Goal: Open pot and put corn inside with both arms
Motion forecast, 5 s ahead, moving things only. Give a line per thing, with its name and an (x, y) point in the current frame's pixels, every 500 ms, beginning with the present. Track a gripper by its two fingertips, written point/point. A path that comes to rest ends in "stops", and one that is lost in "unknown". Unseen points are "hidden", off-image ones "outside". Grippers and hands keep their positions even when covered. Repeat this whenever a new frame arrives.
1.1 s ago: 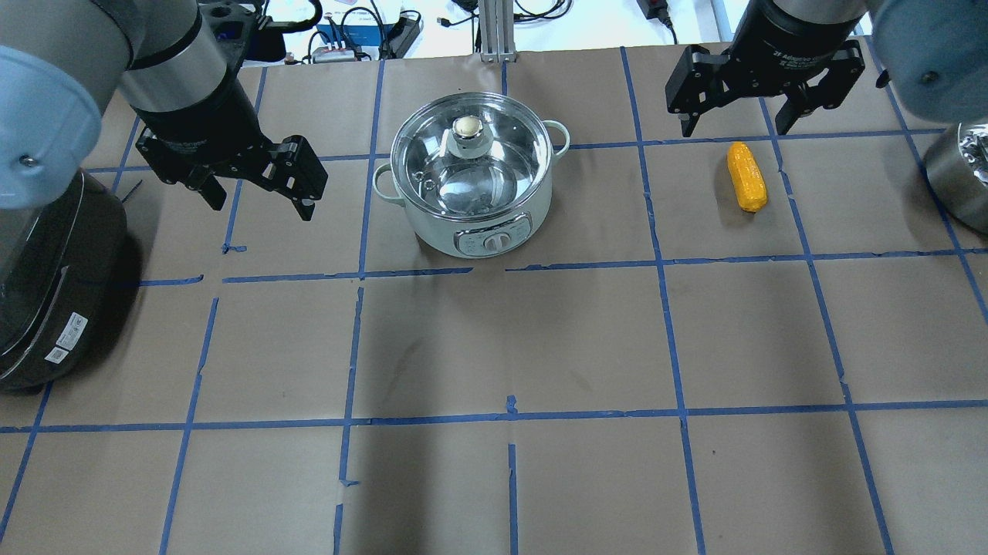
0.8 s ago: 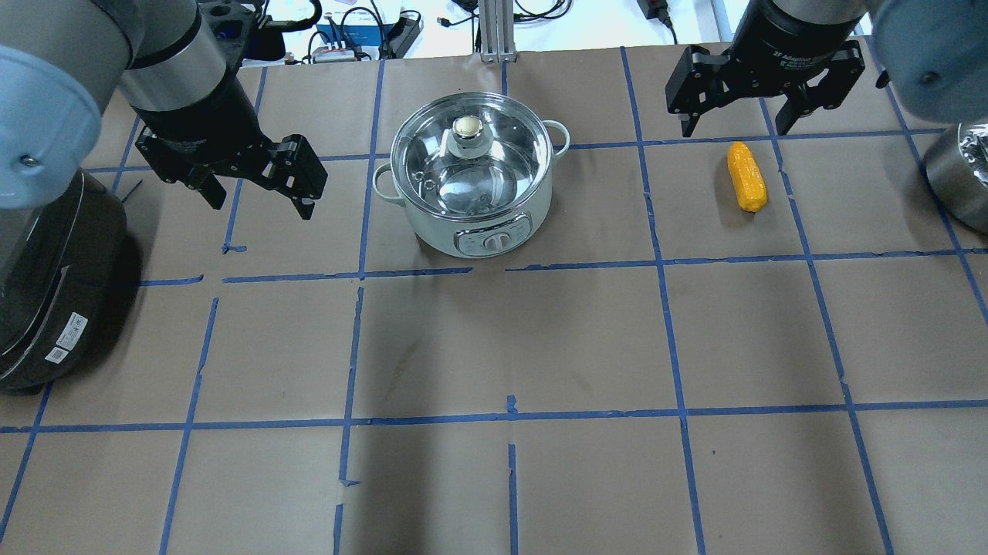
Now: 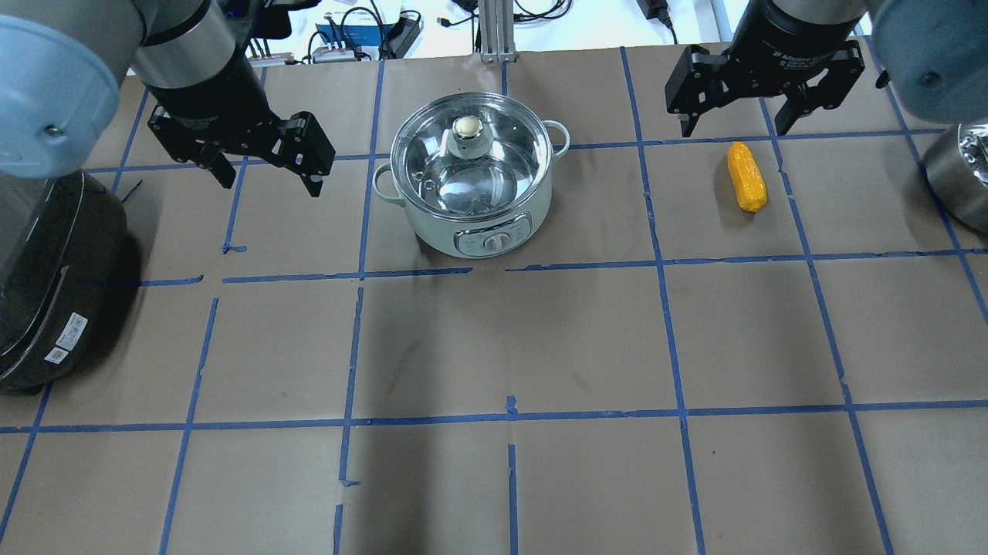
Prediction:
glass pot lid with knob: (471, 153) (471, 153) (471, 153) (471, 153) (471, 153) (471, 153) (477, 153) (455, 140) (357, 130) (253, 154) (241, 206)
yellow corn cob: (746, 176) (746, 176) (746, 176) (746, 176) (746, 176) (746, 176) (746, 176) (751, 174) (718, 153) (622, 123) (510, 130)
robot's left gripper: (236, 184)/(315, 191) (324, 132)/(397, 130) (417, 119)/(483, 115) (435, 120)/(499, 115) (447, 131)/(507, 126) (449, 134)/(508, 130) (456, 132)/(502, 129) (448, 117)/(481, 115) (328, 95)/(364, 94) (224, 131)/(257, 131) (224, 190)/(254, 191)
robot's right gripper: (687, 129)/(774, 128) (687, 129)/(774, 128) (692, 120)/(778, 119) (751, 94)/(828, 94) (764, 142)/(822, 142) (739, 177)/(786, 175) (731, 181)/(773, 180) (738, 185)/(762, 184) (725, 164)/(748, 163) (604, 117)/(629, 115) (488, 130)/(513, 129)

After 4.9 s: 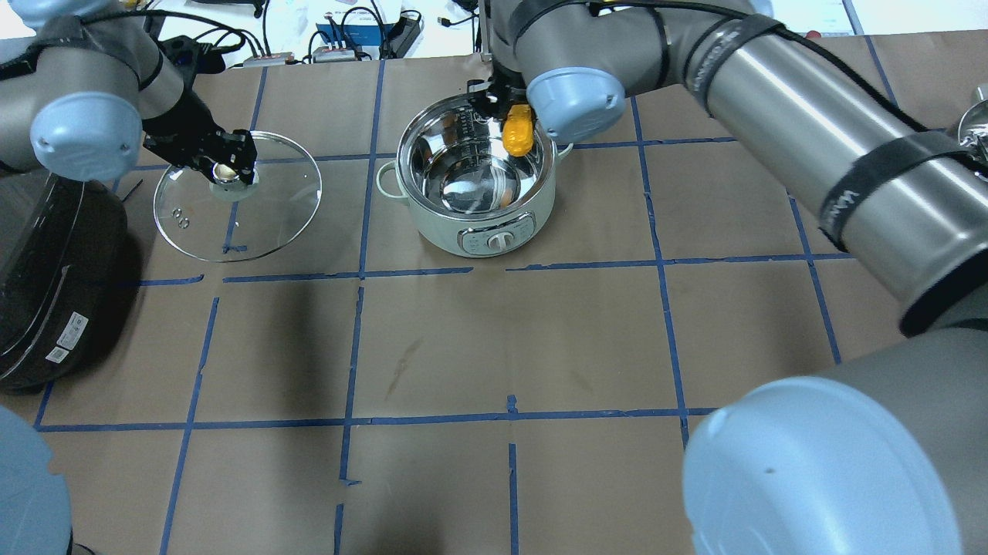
glass pot lid with knob: (238, 196) (260, 252) (264, 240) (273, 231) (282, 222) (291, 213) stops
yellow corn cob: (519, 126) (465, 152) (466, 168) (468, 172) stops
robot's left gripper: (220, 180)/(250, 181) (245, 245)/(274, 245) (245, 227)/(274, 227) (257, 194)/(284, 192) (271, 195)/(297, 193) (265, 192)/(301, 190) (238, 186)/(293, 187) (178, 180)/(249, 181) (159, 172)/(235, 172) (179, 176)/(255, 176) (190, 176)/(267, 177)
robot's right gripper: (502, 126)/(528, 125) (455, 149)/(478, 148) (458, 170)/(481, 168) (462, 181)/(484, 179) (460, 184)/(490, 180) (454, 155)/(503, 150) (530, 118)/(591, 116) (629, 137)/(700, 138) (644, 149)/(717, 151) stops

